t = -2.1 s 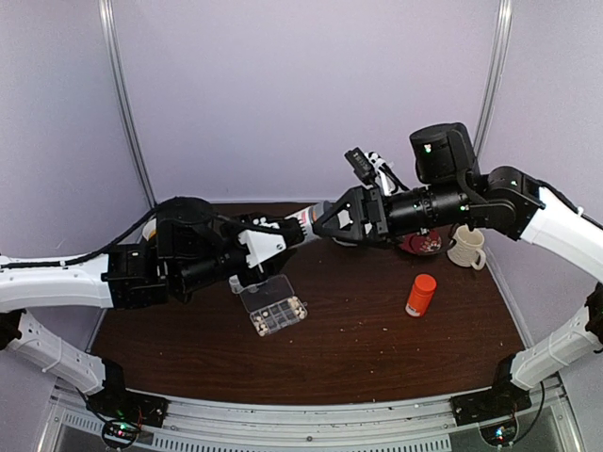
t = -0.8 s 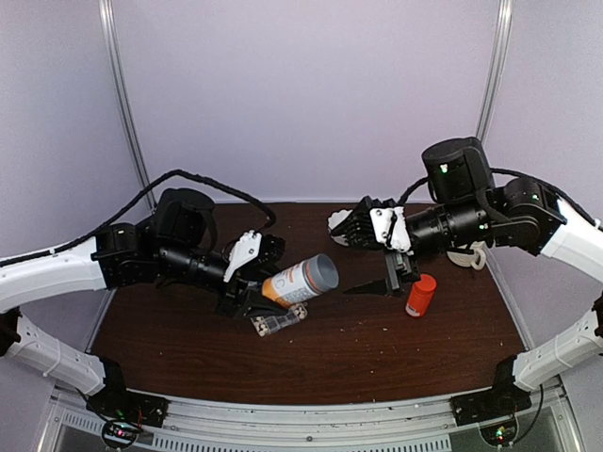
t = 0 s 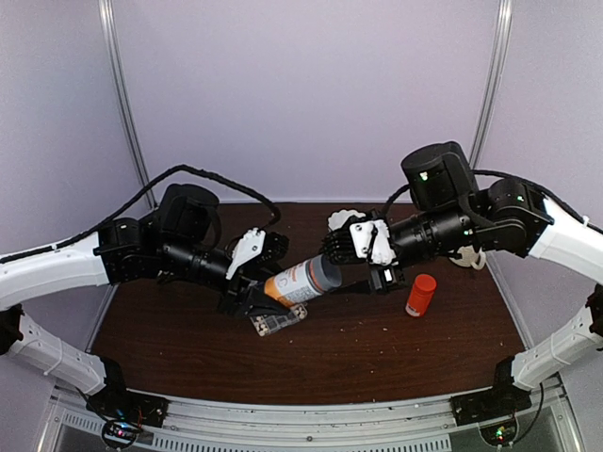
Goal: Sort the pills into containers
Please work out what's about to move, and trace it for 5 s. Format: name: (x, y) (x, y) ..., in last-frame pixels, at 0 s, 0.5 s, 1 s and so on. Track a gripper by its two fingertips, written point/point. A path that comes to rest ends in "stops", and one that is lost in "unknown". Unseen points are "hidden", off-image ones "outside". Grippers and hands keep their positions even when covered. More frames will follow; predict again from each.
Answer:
orange pill bottle with grey cap: (302, 281) (300, 279) (298, 264) (309, 249) (311, 248) (312, 263) (311, 272) (312, 275) (310, 276) (309, 273) (310, 267)
robot's left gripper: (291, 283)/(287, 310) (288, 282)/(286, 309) (282, 259)/(286, 286) (292, 238)/(297, 266) (289, 240)/(296, 267) (296, 262)/(299, 290) (294, 272)/(295, 300) (295, 274)/(296, 302) (295, 274)/(295, 303) (294, 273)/(294, 302) (295, 263)/(297, 292)
robot's right gripper: (330, 292)/(321, 254) (325, 289)/(320, 257) (312, 267)/(324, 250) (328, 240)/(342, 249) (358, 221)/(376, 221) (359, 291)/(356, 232) (351, 299)/(342, 242) (342, 291)/(334, 250) (339, 288)/(332, 254) (334, 284)/(331, 253) (332, 280)/(345, 247)

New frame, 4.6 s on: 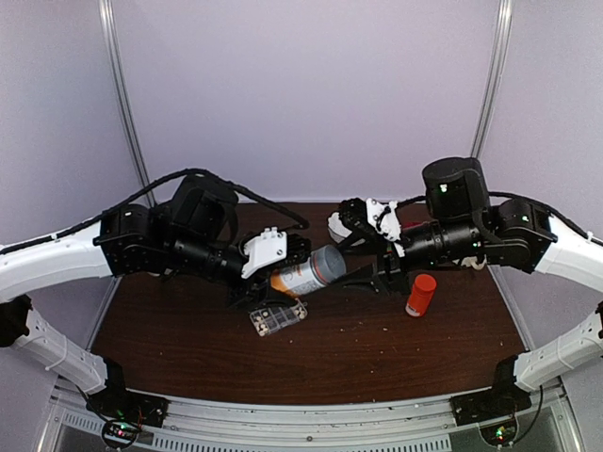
orange pill bottle with grey cap: (308, 272) (311, 266) (315, 273) (315, 275) (314, 274) (313, 273) (313, 272) (316, 271) (361, 262) (383, 267) (400, 272)
robot's left gripper: (294, 272)/(294, 301) (295, 264)/(297, 293) (300, 272)/(300, 301) (301, 273)/(300, 303) (299, 277)/(297, 306) (297, 282)/(295, 311) (300, 272)/(299, 302) (300, 272)/(299, 302) (265, 242)/(284, 283) (230, 243)/(261, 269) (224, 248)/(256, 273)
robot's right gripper: (332, 284)/(333, 254) (341, 285)/(354, 242) (343, 293)/(344, 231) (339, 290)/(336, 250) (334, 289)/(332, 254) (327, 286)/(330, 256) (325, 295)/(330, 249) (324, 282)/(328, 253) (366, 266)/(377, 249) (391, 266)/(405, 255) (394, 268)/(413, 256)

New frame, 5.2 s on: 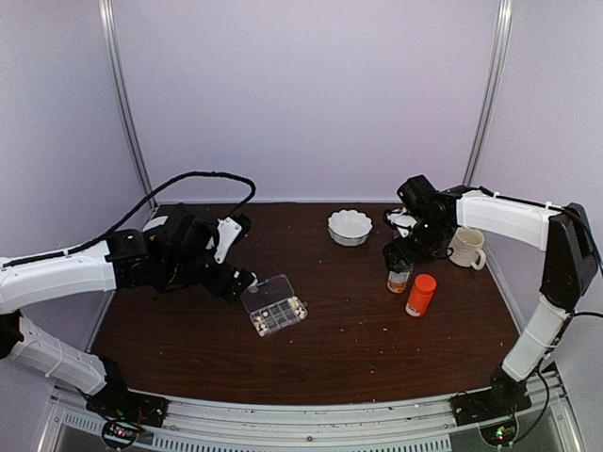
clear plastic pill organizer: (273, 305) (273, 305) (273, 305) (273, 305) (273, 305) (275, 305) (286, 305) (295, 305) (301, 304) stops
robot's left gripper: (221, 254)/(252, 279) (217, 254)/(245, 270) (211, 257)/(232, 265) (225, 269)/(236, 273) (226, 298)/(236, 300) (237, 302)/(246, 303) (254, 299)/(262, 299) (282, 284)/(290, 284) (245, 254)/(261, 257) (220, 276)/(238, 281) (224, 272)/(241, 277)
robot's right gripper: (390, 267)/(417, 251) (375, 251)/(406, 228) (342, 261)/(372, 241) (318, 272)/(343, 254) (310, 284)/(329, 269) (315, 286)/(335, 272) (316, 277)/(337, 263) (321, 271)/(344, 257) (326, 264)/(350, 251) stops

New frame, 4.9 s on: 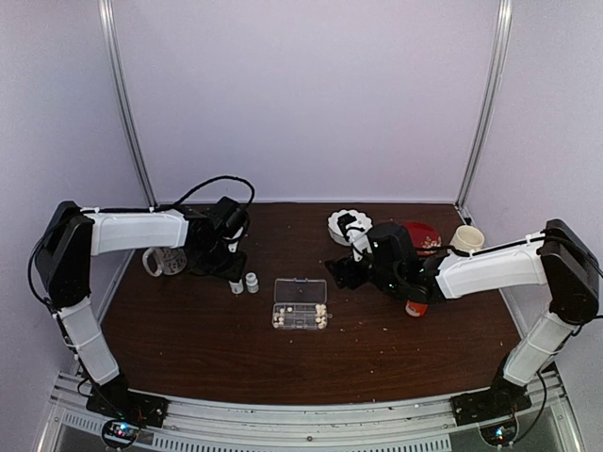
small white pill bottle: (236, 282) (236, 282) (236, 282) (238, 272) (253, 245) (272, 225) (274, 215) (276, 209) (277, 208) (278, 207) (279, 212)
small white bottle cap: hidden hidden hidden hidden (246, 238) (261, 220) (262, 210) (264, 205) (265, 203) (265, 202) (265, 208)
robot's left gripper: (224, 272)/(240, 277) (228, 272)/(243, 276) (230, 274)/(242, 278) (230, 273)/(239, 276) (246, 238)/(255, 238) (264, 211)/(269, 209) (265, 205)/(269, 203) (266, 203)/(269, 199) (266, 201)/(269, 197) (267, 201)/(269, 198) (266, 206)/(268, 202)
robot's right gripper: (326, 264)/(351, 251) (327, 265)/(351, 252) (327, 266)/(351, 253) (326, 266)/(351, 253) (313, 265)/(331, 248) (306, 234)/(313, 218) (292, 205)/(296, 202) (288, 206)/(290, 206) (288, 205)/(289, 205) (287, 209)/(288, 207) (285, 218)/(288, 210)

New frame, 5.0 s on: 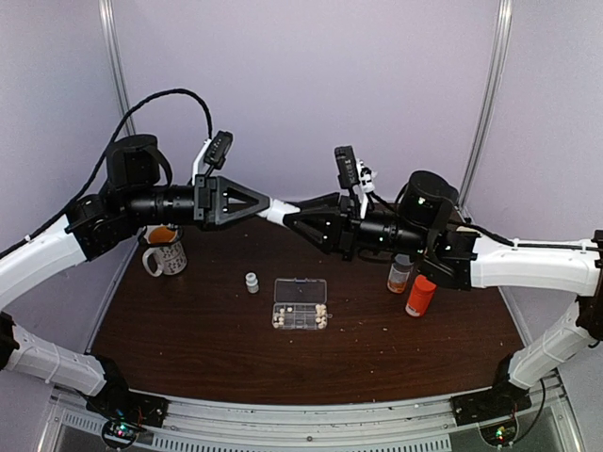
small white pill bottle: (279, 213) (282, 217) (288, 224) (289, 240) (281, 250) (274, 249) (273, 245) (274, 243) (274, 242) (277, 239) (284, 226)
small white bottle cap: (265, 208) (268, 213) (273, 220) (273, 237) (266, 247) (259, 246) (258, 243) (259, 241) (259, 240) (262, 237) (268, 223)
robot's left gripper: (266, 206)/(268, 203) (269, 211)/(271, 207) (252, 187)/(258, 185) (255, 203)/(251, 249) (264, 224)/(255, 268) (263, 233)/(256, 263) (263, 234)/(259, 254) (263, 232)/(259, 251) (263, 231)/(259, 251) (264, 231)/(261, 251) (269, 216)/(270, 226)
robot's right gripper: (285, 219)/(289, 210) (289, 226)/(297, 209) (294, 232)/(301, 217) (297, 248)/(299, 238) (292, 252)/(293, 243) (283, 252)/(284, 244) (282, 249)/(283, 242) (281, 248)/(283, 236) (282, 245)/(283, 237) (283, 246)/(284, 236) (291, 230)/(296, 214)

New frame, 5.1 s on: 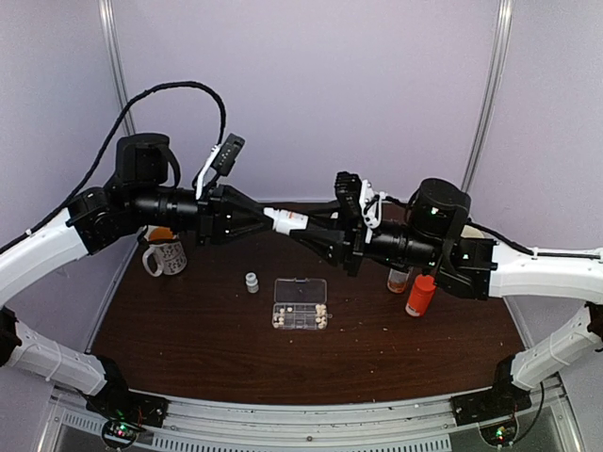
small white pill bottle: (286, 221) (299, 225) (312, 252) (320, 272) (323, 288) (321, 298) (321, 305) (319, 308) (316, 306) (313, 308) (311, 309)
small white bottle cap: (269, 218) (259, 215) (232, 243) (215, 274) hidden hidden hidden (245, 318) stops
robot's left gripper: (271, 217)/(272, 224) (264, 222)/(265, 219) (231, 239)/(239, 240) (215, 287)/(225, 291) (229, 305)/(239, 309) (236, 316)/(247, 319) (238, 316)/(251, 320) (237, 299)/(255, 304) (257, 275)/(273, 279) (268, 268)/(283, 272) (271, 267)/(286, 271)
robot's right gripper: (293, 230)/(298, 213) (304, 234)/(311, 217) (317, 257)/(323, 242) (327, 278)/(332, 267) (328, 297)/(333, 286) (325, 302)/(331, 293) (323, 311)/(329, 303) (323, 313)/(329, 307) (318, 308)/(324, 303) (315, 309)/(322, 304) (313, 311)/(320, 306)

